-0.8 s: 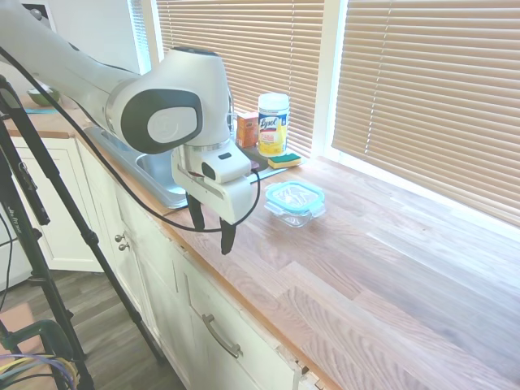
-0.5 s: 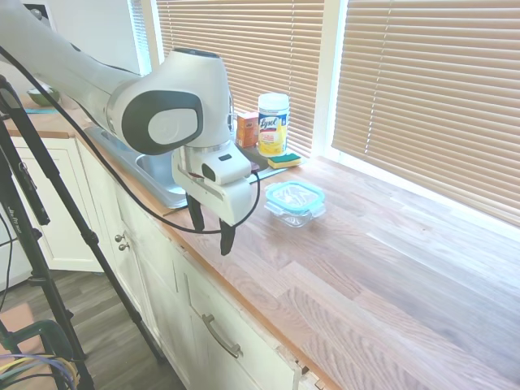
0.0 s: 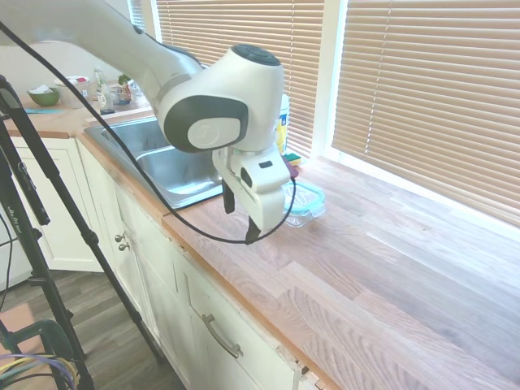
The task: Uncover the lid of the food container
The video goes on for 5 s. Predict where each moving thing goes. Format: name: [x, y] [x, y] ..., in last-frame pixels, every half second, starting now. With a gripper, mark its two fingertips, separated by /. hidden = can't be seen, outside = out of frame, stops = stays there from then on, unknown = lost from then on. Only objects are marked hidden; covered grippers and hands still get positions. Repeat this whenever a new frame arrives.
clear lid with blue rim: [295, 198] [295, 198] [295, 198] [295, 198] [295, 198] [295, 198] [295, 198] [294, 197] [293, 193] [291, 187] [273, 175]
robot gripper: [229, 214]/[248, 245] [255, 206]/[271, 238] [281, 198]/[293, 232] [305, 191]/[314, 226] [307, 188]/[315, 223] [309, 185]/[315, 219] [308, 186]/[314, 217] [312, 194]/[316, 212] [311, 188]/[314, 200] [310, 181]/[311, 187] [280, 155]/[282, 160]

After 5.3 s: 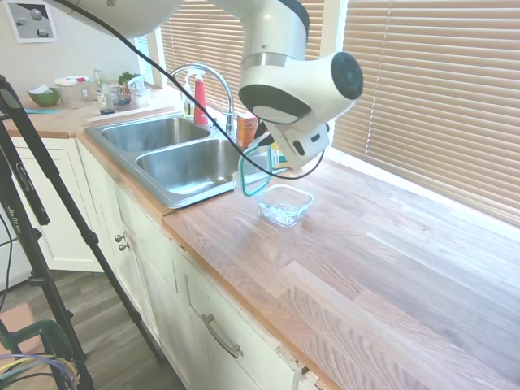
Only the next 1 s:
clear lid with blue rim: [254, 170] [219, 178] [228, 202]
robot gripper: [254, 140]/[258, 145] [228, 159]/[231, 163] [232, 139]/[236, 143]

